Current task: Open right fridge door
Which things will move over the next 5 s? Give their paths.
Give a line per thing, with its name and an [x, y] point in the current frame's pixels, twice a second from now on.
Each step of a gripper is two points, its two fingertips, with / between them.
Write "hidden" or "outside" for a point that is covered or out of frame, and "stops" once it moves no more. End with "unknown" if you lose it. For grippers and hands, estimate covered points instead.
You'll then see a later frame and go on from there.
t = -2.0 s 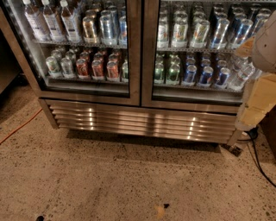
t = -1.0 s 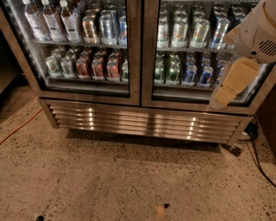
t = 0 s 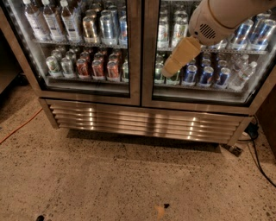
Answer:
robot gripper: [166, 73]/[191, 22] [161, 70]/[187, 21] [157, 67]/[183, 19] [153, 63]/[180, 17] [151, 57]/[177, 14] [146, 45]/[174, 8] [143, 35]/[171, 5] [140, 26]/[167, 2] [138, 18]/[164, 0] [134, 12]/[159, 0] [129, 5]/[153, 0]

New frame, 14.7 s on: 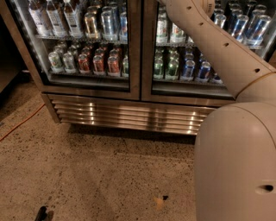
robot gripper: outside outside outside outside outside outside outside outside [159, 0]/[158, 0] [167, 1]/[165, 0] [172, 3]/[169, 2]

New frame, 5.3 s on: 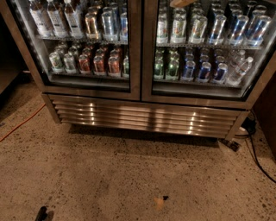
robot gripper: [175, 5]/[172, 4] [173, 14]/[169, 13] [176, 19]/[172, 18] [193, 21]/[188, 19] [204, 22]/[200, 20] [217, 23]/[213, 21] [229, 24]/[225, 22] [247, 32]/[244, 29] [264, 39]/[263, 37] outside [274, 75]/[274, 73]

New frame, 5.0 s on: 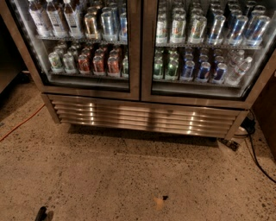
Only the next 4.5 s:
robot gripper: [274, 75]/[274, 73] [270, 80]/[271, 78] [268, 82]/[269, 80] [268, 82]/[269, 80] [268, 82]/[269, 80] [268, 82]/[269, 80] [268, 82]/[269, 80] [267, 79]/[268, 76] [266, 75]/[267, 73] [266, 74]/[267, 72]

